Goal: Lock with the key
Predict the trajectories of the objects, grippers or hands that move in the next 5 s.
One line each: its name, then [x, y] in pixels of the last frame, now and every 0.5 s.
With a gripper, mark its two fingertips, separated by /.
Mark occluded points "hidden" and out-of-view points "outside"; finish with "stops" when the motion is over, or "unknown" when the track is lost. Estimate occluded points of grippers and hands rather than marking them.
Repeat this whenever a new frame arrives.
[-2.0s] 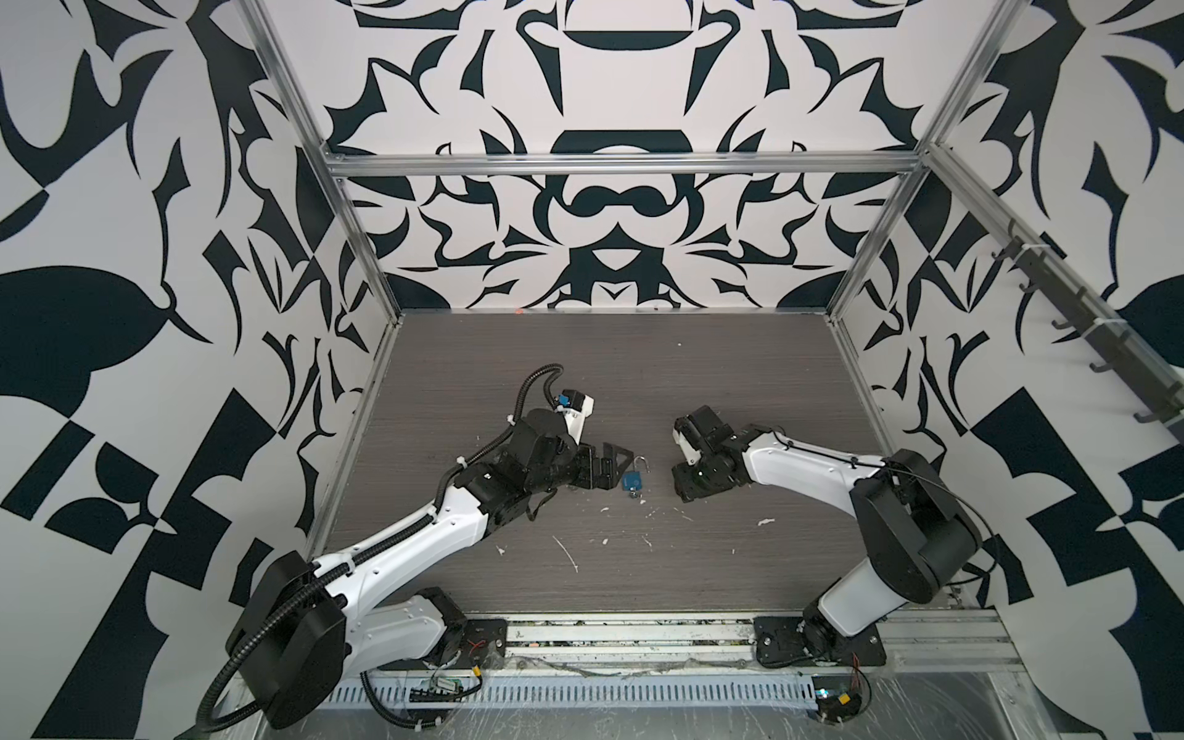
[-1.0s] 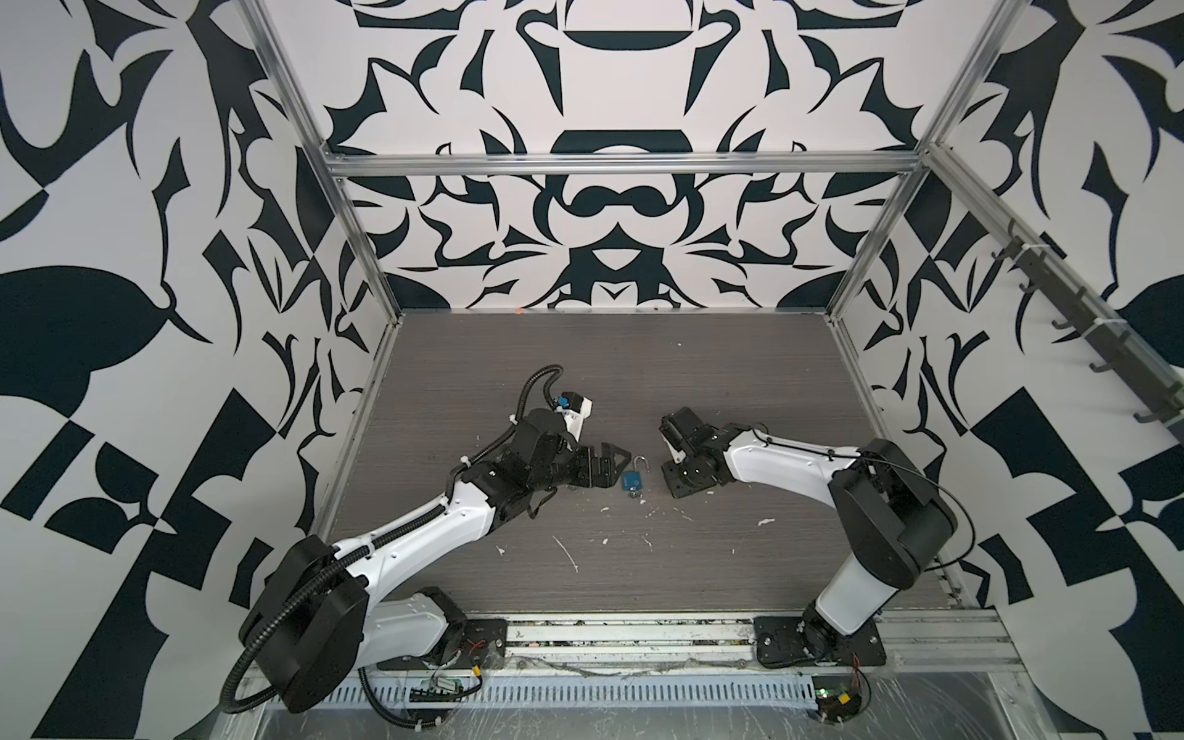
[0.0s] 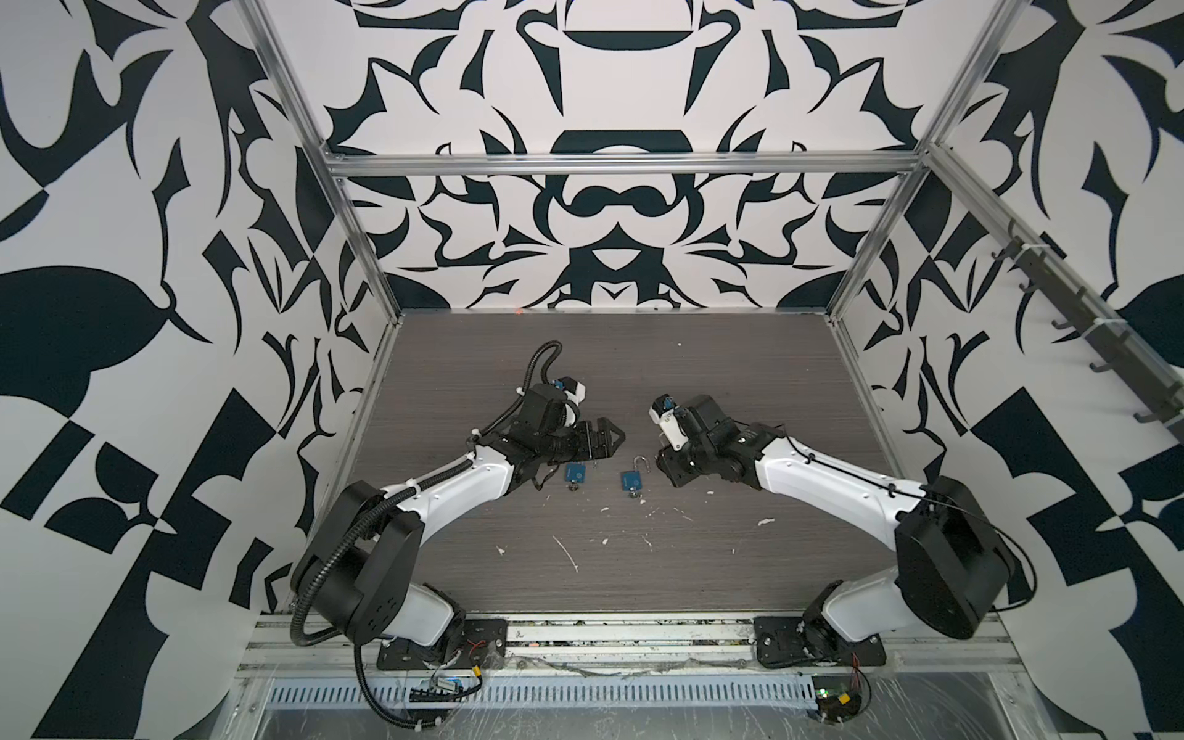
robot's left gripper: [589, 443]/[625, 437] [612, 443]/[639, 435] [626, 441]/[641, 437] [632, 440]/[637, 438] [633, 434]/[636, 433] [611, 414]/[613, 413] [604, 407]/[606, 406] stops
robot's right gripper: [658, 465]/[671, 457] [636, 467]/[647, 457] [626, 465]/[637, 456] [623, 470]/[634, 459] [623, 466]/[636, 455] [621, 433]/[642, 425] [605, 448]/[619, 448] [595, 449]/[607, 453] [592, 450]/[601, 455] [602, 431]/[607, 440] [608, 419]/[610, 428]

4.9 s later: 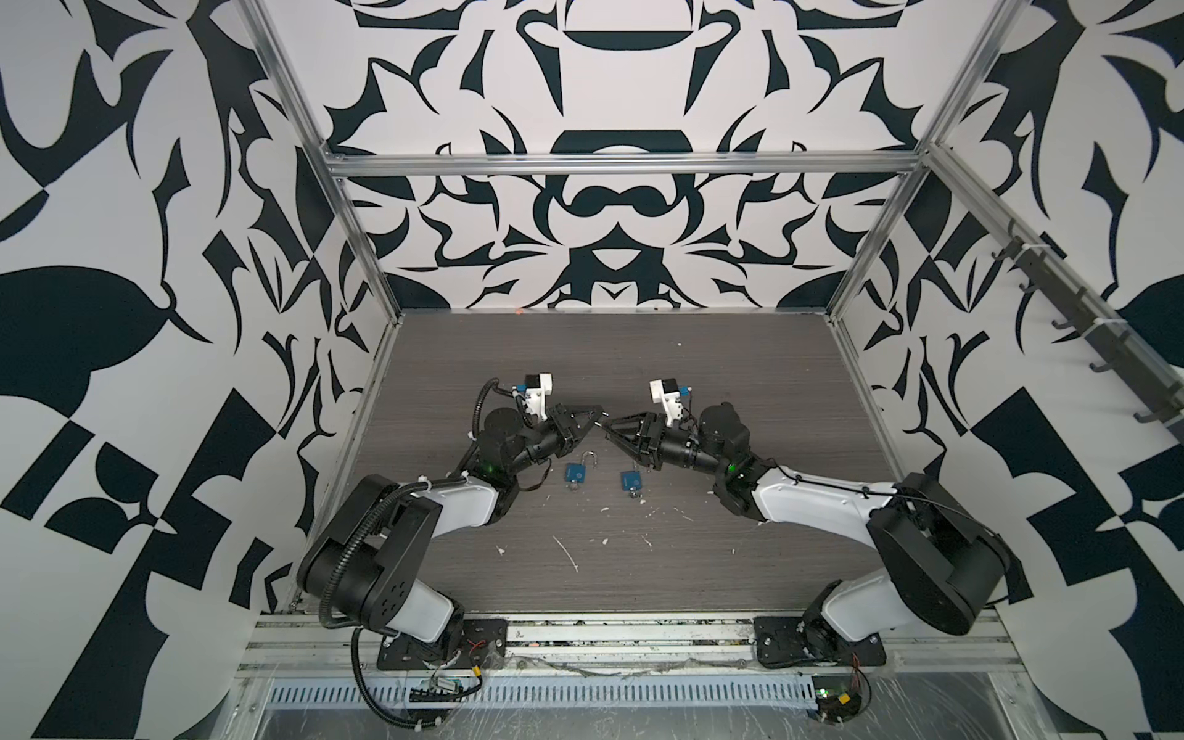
brass padlock: [610, 427] [610, 425] [610, 427] [610, 428] [610, 428] [620, 422] [632, 425] stops
robot's left gripper: [601, 410]/[602, 409] [601, 411]/[601, 410] [601, 411]/[601, 410] [601, 411]/[601, 409] [602, 416]/[603, 415] [602, 415]/[604, 410] [591, 414]/[592, 405] [600, 436]/[600, 432] [608, 441]/[609, 438] [614, 436]/[615, 433] [618, 435]/[619, 432]
robot's right gripper: [605, 424]/[609, 433] [605, 416]/[607, 425] [599, 438]/[601, 448] [607, 429]/[609, 438] [607, 423]/[607, 426] [611, 419]/[611, 422] [634, 426]/[634, 427] stops

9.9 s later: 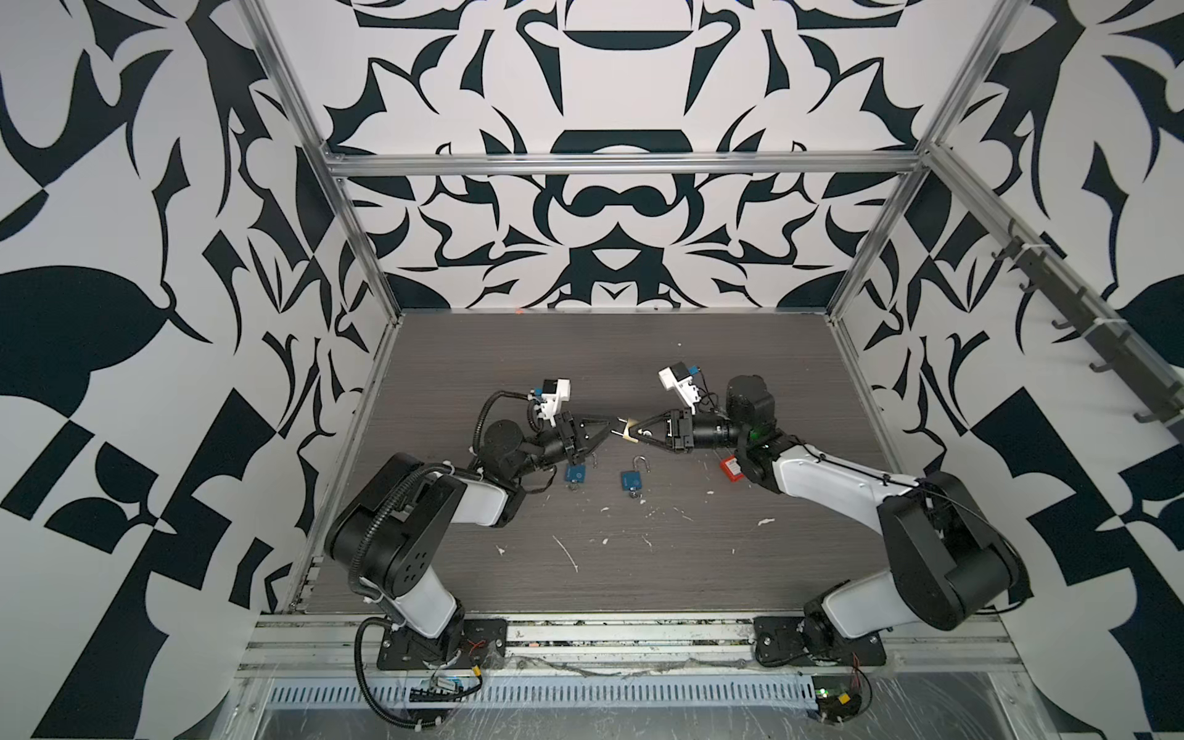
robot's right gripper: [631, 431]/[631, 432] [631, 423]/[631, 424] [626, 420]/[626, 421] [626, 414]/[625, 415] [617, 397]/[617, 398] [639, 391]/[637, 397] [650, 408]/[650, 412] [638, 422]/[638, 426] [633, 431]/[633, 433] stops

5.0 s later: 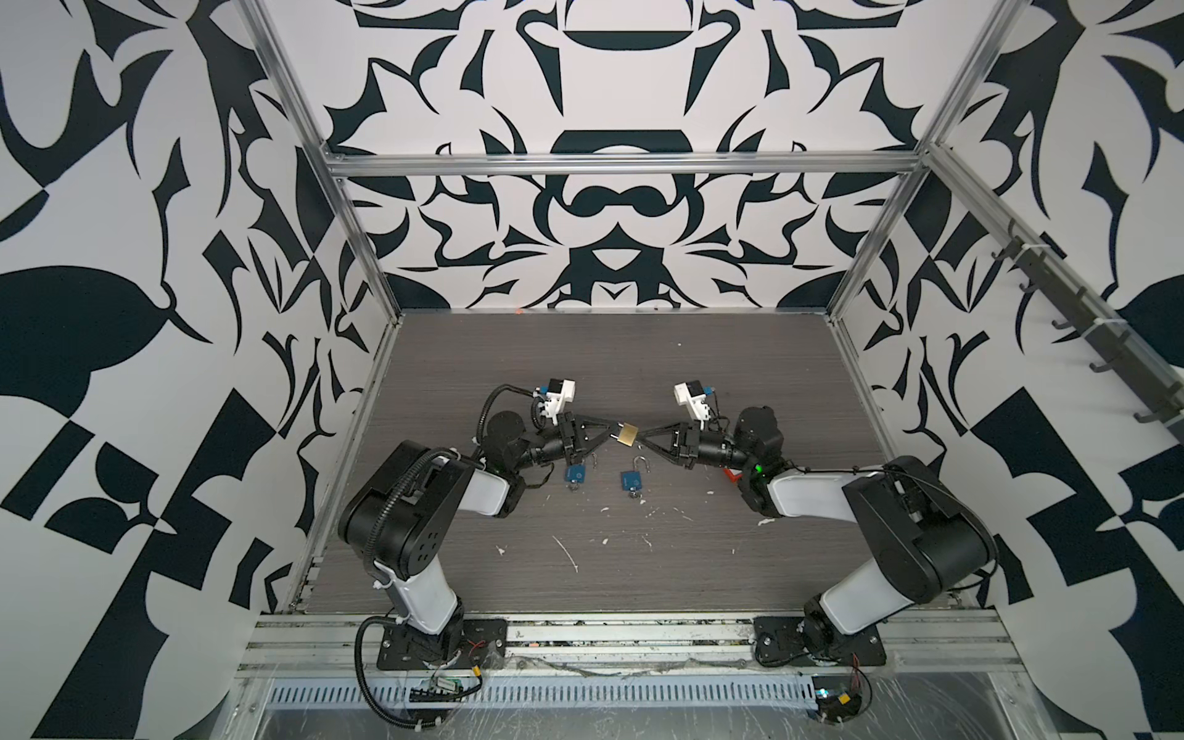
brass padlock: [623, 433] [609, 418] [628, 419] [641, 428] [652, 440] [663, 449] [665, 453] [667, 461] [675, 471] stops
robot's left gripper: [615, 425]/[616, 424] [602, 414]/[603, 413] [618, 406]/[618, 405] [635, 428]/[636, 428] [647, 434]/[648, 433] [662, 441]/[663, 440] [662, 439]/[663, 439] [670, 446]/[672, 447] [681, 464]/[683, 464] [687, 455]/[698, 458] [645, 409]/[679, 421]
robot's right gripper: [638, 437]/[638, 437] [646, 445]/[646, 445] [680, 454]/[680, 454] [700, 459]/[700, 459] [709, 468]/[709, 468] [707, 465]/[713, 470] [717, 460]/[731, 470] [733, 463]/[749, 472] [728, 470]/[745, 478] [717, 477]/[733, 485] [708, 466]/[724, 471]

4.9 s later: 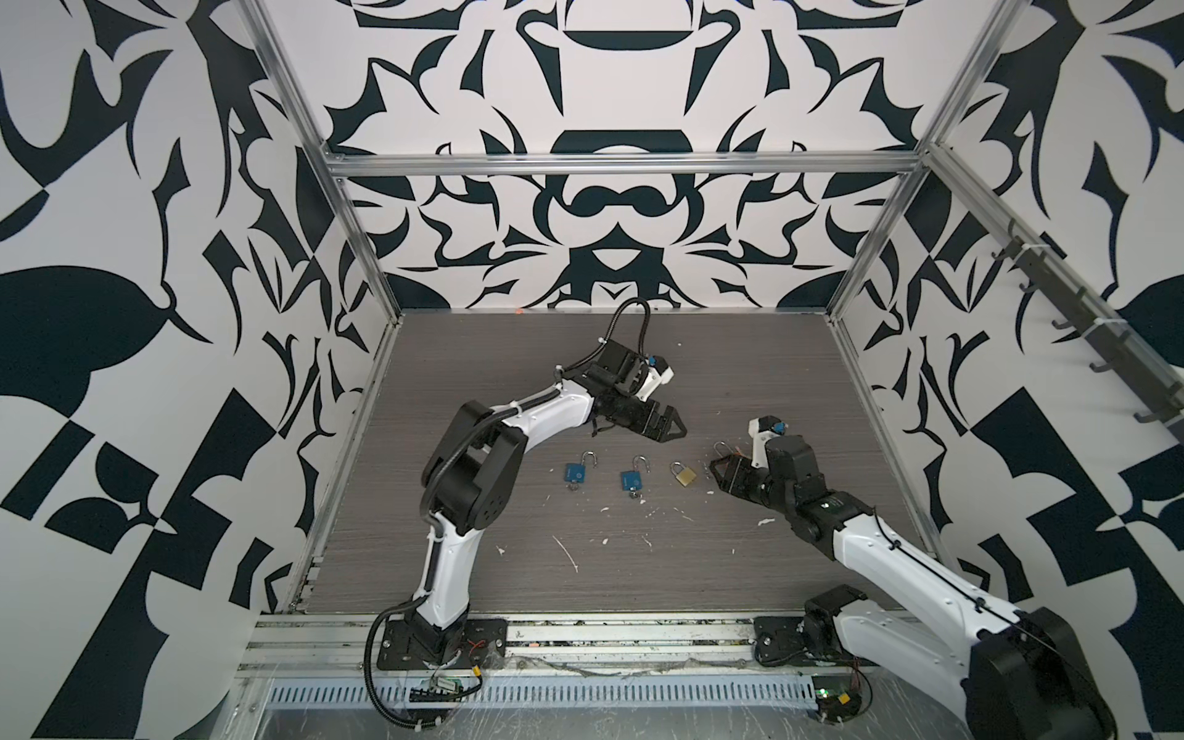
robot's left gripper: [655, 423]/[686, 434] [600, 439]/[637, 440] [558, 456]/[595, 457] [542, 461]/[575, 456] [547, 462]/[579, 457] [548, 462]/[580, 456] [551, 462]/[583, 456] [558, 466]/[585, 458] [580, 457]/[600, 446] [591, 453]/[604, 445] [604, 450]/[609, 447]
robot's right gripper: [711, 466]/[727, 472] [671, 481]/[688, 480] [624, 470]/[650, 465] [623, 479]/[648, 471] [619, 483]/[643, 475] [620, 484]/[639, 477] [620, 485]/[635, 479] [620, 484]/[633, 474] [609, 483]/[620, 470] [597, 481]/[607, 468] [600, 481]/[610, 467]

